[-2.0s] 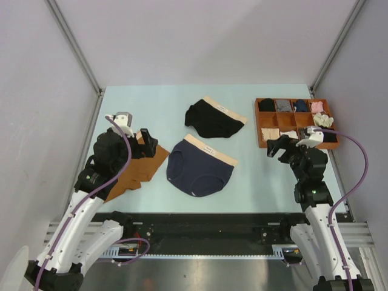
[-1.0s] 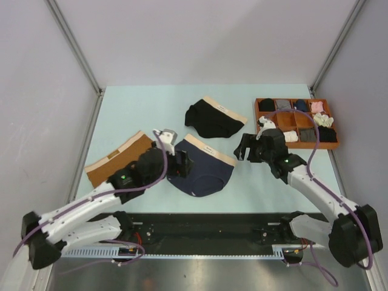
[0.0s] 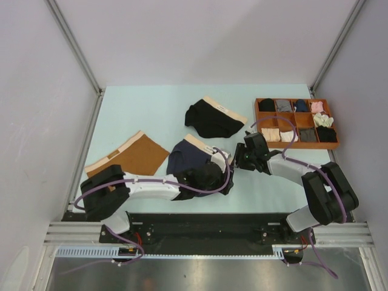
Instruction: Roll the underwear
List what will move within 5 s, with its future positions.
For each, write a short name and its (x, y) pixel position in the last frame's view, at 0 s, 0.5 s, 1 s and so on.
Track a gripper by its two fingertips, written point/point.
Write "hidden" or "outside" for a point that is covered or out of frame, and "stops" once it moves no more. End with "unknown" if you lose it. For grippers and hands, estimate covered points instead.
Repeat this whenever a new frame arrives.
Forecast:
navy underwear with beige waistband: (200, 166) (200, 166) (200, 166) (204, 168) (211, 172) (213, 174) (209, 173) (206, 171) stops
robot's left gripper: (220, 177)/(233, 184) (225, 177)/(235, 184) (226, 179)/(232, 182) (229, 180)/(229, 180) (244, 184)/(244, 184) (224, 172)/(224, 172) (207, 164)/(207, 164) (196, 161)/(196, 161) (190, 160)/(190, 160) (188, 160)/(188, 160) (187, 162)/(187, 162)
robot's right gripper: (232, 164)/(239, 166) (234, 163)/(239, 164) (234, 162)/(236, 163) (239, 163)/(239, 163) (249, 161)/(249, 161) (235, 152)/(235, 152) (217, 145)/(217, 145) (209, 143)/(209, 143) (206, 142)/(206, 142) (205, 144)/(205, 144) (205, 134)/(212, 134)

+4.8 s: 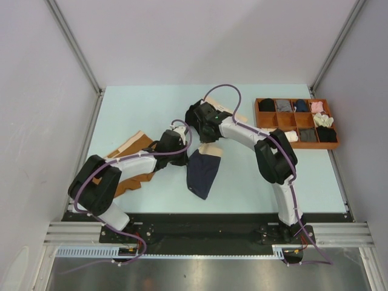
robot's left gripper: (188, 160)/(188, 160) (186, 162)/(186, 162) (187, 161)/(187, 161) (187, 160)/(187, 160) (187, 159)/(187, 159) (188, 157)/(188, 157) (189, 154)/(189, 154) (192, 150)/(192, 150) (193, 150)/(193, 150) (196, 148)/(196, 148) (202, 145)/(202, 145)
robot's right gripper: (204, 141)/(206, 141) (209, 135)/(217, 135) (204, 141)/(212, 139) (202, 145)/(207, 141) (203, 150)/(208, 146) (209, 151)/(209, 151) (212, 150)/(212, 150) (216, 150)/(216, 150) (220, 151)/(220, 151) (222, 148)/(222, 148) (228, 150)/(228, 150)

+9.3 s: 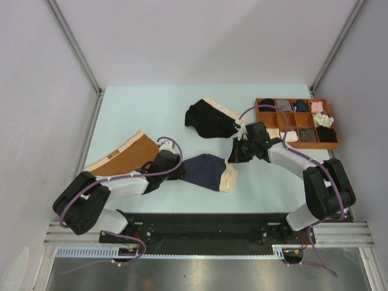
navy underwear with beige waistband: (210, 172) (209, 173) (209, 174) (209, 175) (209, 176) (208, 177) (208, 178) (208, 179) stops
robot's left gripper: (177, 171)/(184, 170) (184, 158)/(193, 158) (184, 151)/(202, 153) (197, 191)/(214, 197) (202, 193)/(219, 199) (204, 199)/(210, 201) (205, 201)/(209, 202) (195, 204)/(206, 206) (195, 201)/(207, 202) (189, 203)/(202, 202) (196, 203)/(209, 201)
robot's right gripper: (229, 161)/(229, 161) (233, 172)/(233, 172) (228, 182)/(228, 182) (225, 185)/(225, 185) (225, 187)/(225, 187) (227, 191)/(227, 191) (229, 198)/(229, 198) stops

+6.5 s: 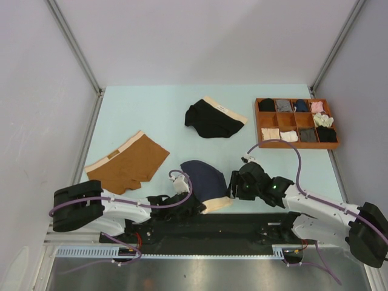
robot's left gripper: (204, 207)/(205, 207) (204, 207)/(205, 207) (204, 207)/(205, 207) (198, 207)/(205, 205) (209, 194)/(219, 195) (204, 205)/(213, 205) (207, 208)/(215, 208) (211, 206)/(219, 207) (214, 205)/(222, 206) (197, 197)/(214, 200) (189, 195)/(204, 194)
robot's right gripper: (226, 194)/(237, 195) (226, 197)/(233, 199) (229, 199)/(231, 200) (230, 200)/(230, 200) (231, 200)/(231, 200) (232, 200)/(232, 200) (233, 197)/(233, 197) (232, 190)/(232, 190) (232, 188)/(232, 188) (235, 189)/(235, 189) (229, 198)/(229, 198)

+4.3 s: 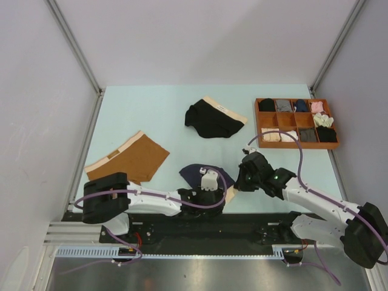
navy underwear with beige waistband: (209, 182) (209, 181) (208, 180) (207, 179) (207, 178) (206, 177) stops
robot's left gripper: (210, 201)/(222, 204) (189, 198)/(205, 198) (192, 186)/(206, 185) (193, 174)/(207, 174) (186, 192)/(199, 189) (193, 196)/(197, 195) (195, 196)/(195, 196) (198, 196)/(198, 196) stops
robot's right gripper: (236, 186)/(236, 186) (231, 196)/(231, 196) (226, 200)/(226, 200) (224, 195)/(224, 195) (222, 193)/(222, 193) (221, 193)/(221, 193) (223, 192)/(223, 192) (222, 189)/(222, 189) (213, 186)/(213, 186) (227, 190)/(227, 190) (220, 187)/(220, 187)

